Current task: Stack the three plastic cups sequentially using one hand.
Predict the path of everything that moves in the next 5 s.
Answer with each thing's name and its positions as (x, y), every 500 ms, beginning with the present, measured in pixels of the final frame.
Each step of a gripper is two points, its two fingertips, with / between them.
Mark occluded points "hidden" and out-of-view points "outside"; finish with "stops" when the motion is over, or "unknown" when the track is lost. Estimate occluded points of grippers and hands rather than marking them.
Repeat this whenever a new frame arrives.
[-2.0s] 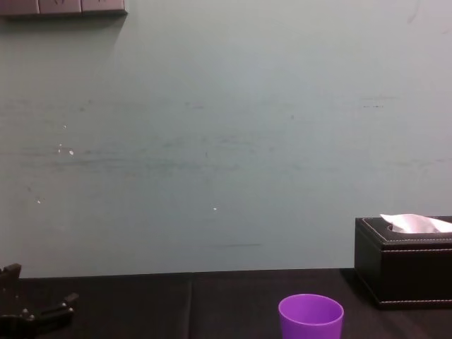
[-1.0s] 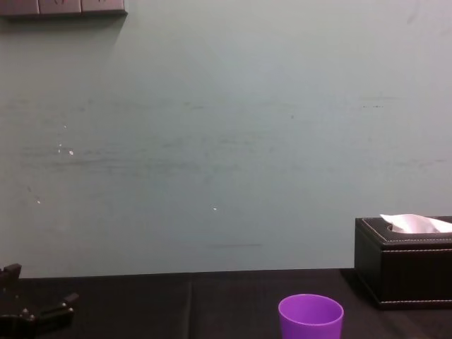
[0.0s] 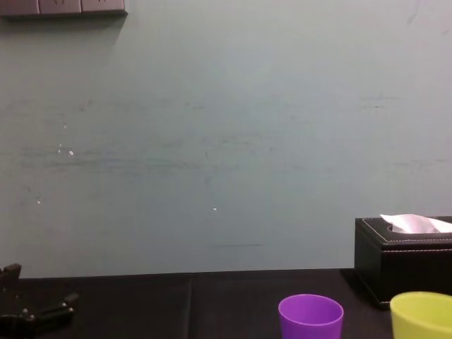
yellow-green plastic cup: (428, 338) (417, 274) (361, 249) (334, 256) (313, 265) (312, 275) (311, 289) (311, 306) (311, 327) stops
right gripper: outside (398, 273)/(425, 250) (337, 248)/(369, 228) (311, 257)/(344, 235) (290, 266)/(324, 243) (290, 277)/(323, 252) (289, 284)/(322, 257) (288, 288)/(321, 257) (290, 288)/(324, 254) (295, 281)/(329, 248) (332, 300)/(358, 263)

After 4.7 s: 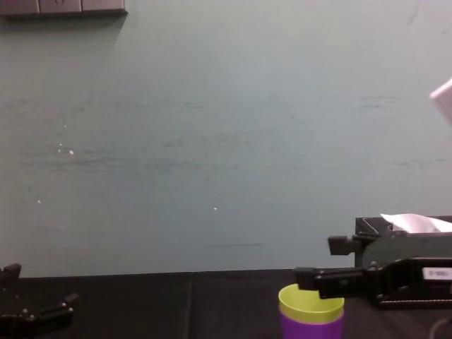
right gripper: (297, 278)/(331, 246) (355, 314)/(377, 274) (367, 338)/(388, 338) outside outside outside outside outside outside outside outside

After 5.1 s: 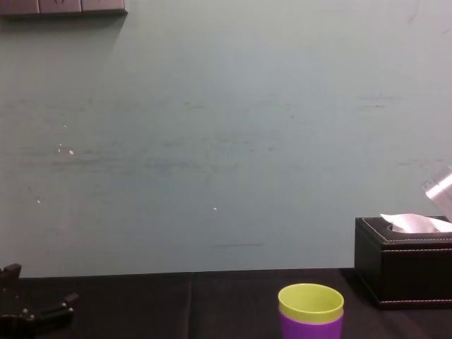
blue plastic cup: hidden hidden (314, 338) (329, 272) (324, 248) (318, 250) (312, 256) (312, 258) (311, 266) (311, 295) (311, 318)
right gripper: outside outside (294, 338)/(316, 318) (308, 258)/(331, 240) (303, 233)/(327, 216) (297, 235)/(322, 218) (292, 242)/(318, 223) (291, 245)/(317, 226) (291, 248)/(317, 229) (289, 249)/(319, 228) (292, 246)/(325, 224)

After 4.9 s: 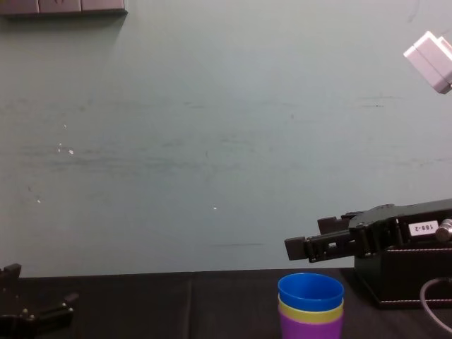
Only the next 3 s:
right gripper: (288, 249)/(321, 227) (309, 231)/(343, 211) (330, 212)/(366, 196) (365, 208)/(396, 193) (420, 226)/(436, 208) (443, 238)/(451, 219) (442, 241)/(451, 221)

